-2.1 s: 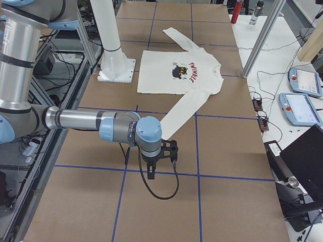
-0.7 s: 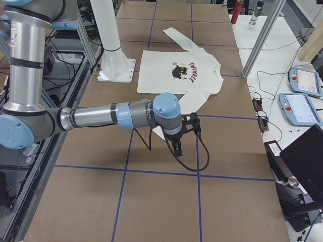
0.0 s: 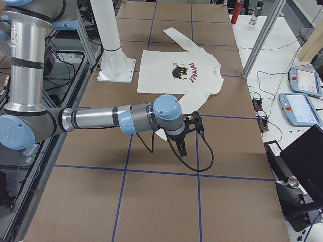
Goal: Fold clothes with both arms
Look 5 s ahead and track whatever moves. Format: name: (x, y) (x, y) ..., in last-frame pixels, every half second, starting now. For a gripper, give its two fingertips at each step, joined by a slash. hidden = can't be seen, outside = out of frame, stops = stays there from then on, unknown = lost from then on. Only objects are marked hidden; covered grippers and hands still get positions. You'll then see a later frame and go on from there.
robot's right gripper: (179, 133)/(184, 151) (180, 126)/(180, 142) (173, 125)/(172, 138) (167, 128)/(166, 135) (167, 135)/(166, 141) (168, 136)/(167, 142) (168, 136)/(167, 141) (172, 128)/(172, 128) (184, 98)/(184, 98) (203, 68)/(203, 68) (214, 44)/(214, 44)

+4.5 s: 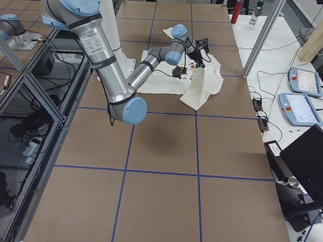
robot's left gripper: outside outside outside outside outside outside outside outside outside (181, 8)/(176, 11) (175, 18)/(170, 21)
robot's right gripper: (204, 67)/(204, 68) (214, 44)/(214, 44) (203, 42)/(203, 42) (196, 38)/(196, 38) (194, 37)/(194, 37) (194, 40)/(194, 40) (196, 36)/(195, 41) (206, 35)/(204, 41) (211, 57)/(212, 65) (211, 86)/(217, 96) (201, 113)/(209, 126)

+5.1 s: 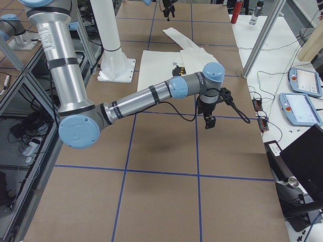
robot's left gripper: (174, 18)/(169, 22) (169, 24)/(164, 28) (168, 27)/(163, 31) (167, 28)/(163, 31) (167, 29)/(164, 32) (167, 30)/(165, 32) (166, 31)/(166, 31) (167, 30)/(164, 32) (168, 29)/(164, 33) (168, 30)/(164, 33) (166, 32)/(166, 32)
robot's right gripper: (200, 114)/(207, 128) (197, 117)/(203, 130) (196, 118)/(202, 132) stops

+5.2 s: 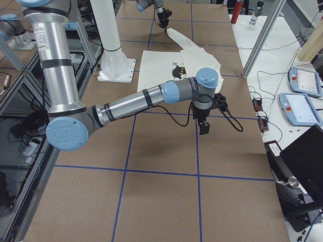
robot's left gripper: (167, 32)/(166, 32) (175, 31)/(175, 31) (191, 33)/(191, 33) (203, 33)/(203, 34) (209, 44)/(209, 45) (199, 65)/(199, 65) (194, 74)/(194, 74) (194, 73)/(191, 77) (196, 64)/(191, 71) (194, 45)/(188, 51) (193, 32)/(187, 38)
robot's right gripper: (195, 119)/(201, 134) (193, 123)/(199, 137) (192, 124)/(198, 138) (193, 124)/(199, 139) (194, 124)/(200, 138) (194, 124)/(200, 139) (194, 124)/(200, 139) (195, 123)/(200, 138) (198, 116)/(204, 130) (200, 93)/(205, 105) (195, 75)/(196, 84)

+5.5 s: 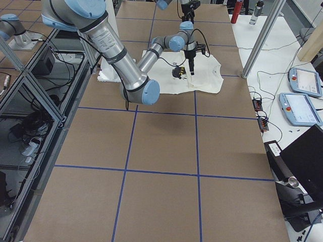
robot's right gripper: (193, 68)/(193, 75) (195, 70)/(195, 75) (196, 76)/(197, 79) (197, 77)/(198, 80) (197, 78)/(198, 80) (196, 78)/(197, 81) (195, 79)/(196, 82) (195, 81)/(196, 82) (196, 81)/(196, 81) (200, 82)/(200, 82) (203, 88)/(204, 88)

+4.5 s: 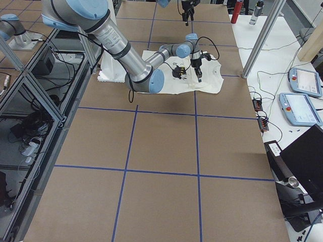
robot's left gripper: (192, 22)/(187, 26) (192, 22)/(187, 26) (192, 22)/(187, 26) (191, 21)/(188, 26) (180, 25)/(178, 28) (165, 35)/(165, 37) (152, 47)/(153, 48) (147, 49)/(149, 52) (146, 50)/(147, 52) stops
robot's right gripper: (200, 82)/(200, 82) (204, 88)/(204, 88) (204, 86)/(206, 89) (200, 72)/(203, 80) (178, 64)/(177, 74) (159, 62)/(154, 73) (152, 64)/(147, 75) stops

